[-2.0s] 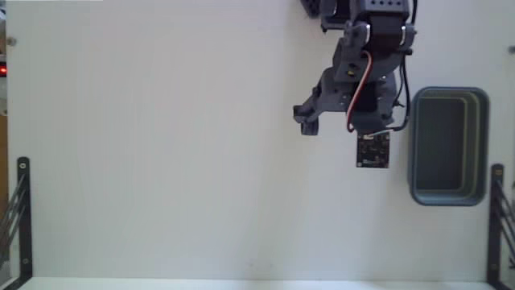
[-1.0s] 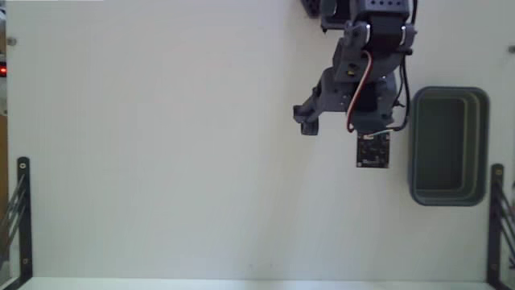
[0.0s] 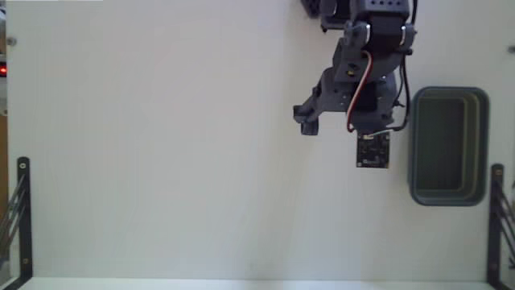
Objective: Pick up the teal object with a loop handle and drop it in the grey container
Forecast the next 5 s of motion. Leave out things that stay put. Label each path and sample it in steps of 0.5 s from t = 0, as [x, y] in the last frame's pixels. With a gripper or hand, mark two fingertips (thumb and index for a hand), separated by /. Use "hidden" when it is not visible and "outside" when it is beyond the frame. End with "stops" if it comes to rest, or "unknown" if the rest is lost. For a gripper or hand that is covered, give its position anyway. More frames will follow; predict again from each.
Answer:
teal cap with loop handle: hidden hidden hidden hidden hidden hidden hidden hidden [163, 28] [169, 19] [169, 19]
hand: outside outside outside outside outside outside outside outside [167, 15]/[167, 46] [172, 24]/[147, 8] outside

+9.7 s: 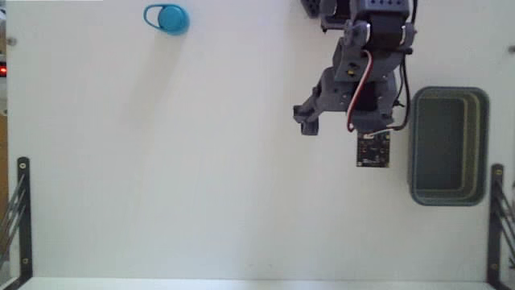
gripper: [353, 125]/[348, 59] [353, 125]/[348, 59] [353, 125]/[348, 59] [353, 125]/[348, 59] [353, 125]/[348, 59] [352, 125]/[348, 59] [329, 123]/[337, 58] [290, 111]/[317, 53] [253, 86]/[299, 42] [224, 50]/[284, 25] [210, 19]/[277, 11]

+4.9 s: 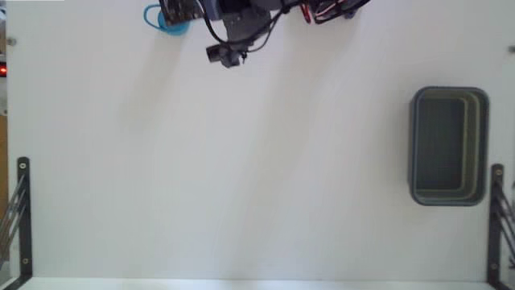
gripper: [211, 22]/[277, 12] [210, 17]/[276, 10] [208, 11]/[276, 7] [208, 11]/[276, 7] [198, 15]/[267, 10] [181, 22]/[251, 16] [165, 27]/[235, 21] [162, 27]/[231, 21] [159, 14]/[229, 14] stops

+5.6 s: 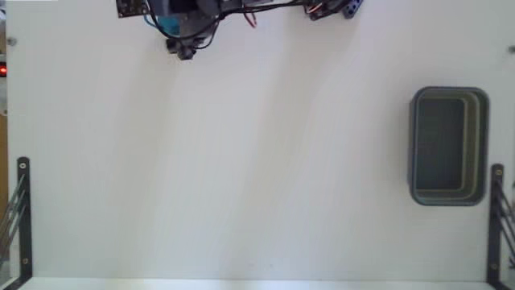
gripper: [164, 20]/[229, 19] [164, 22]/[229, 21] [164, 22]/[228, 21] [164, 22]/[225, 21] [164, 22]/[222, 22] [164, 23]/[219, 22] [163, 23]/[215, 22] [163, 23]/[212, 23] [162, 24]/[208, 23] [162, 24]/[205, 23] [162, 24]/[201, 24]

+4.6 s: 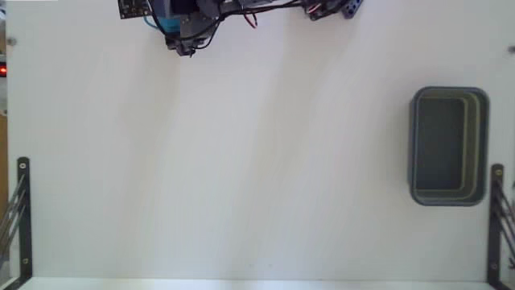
teal cap with loop handle: [169, 19] [168, 19] [168, 19] [167, 19] [168, 19] [169, 18] [165, 14] [160, 16] [157, 20] [154, 25] [184, 90]
gripper: [162, 24]/[204, 23] [162, 24]/[200, 24] [162, 24]/[198, 24] [162, 24]/[196, 24] [162, 24]/[196, 24] [167, 23]/[203, 22] [160, 19]/[198, 18] [153, 13]/[193, 13] [152, 12]/[192, 11] [154, 31]/[194, 26] [182, 101]/[215, 81]

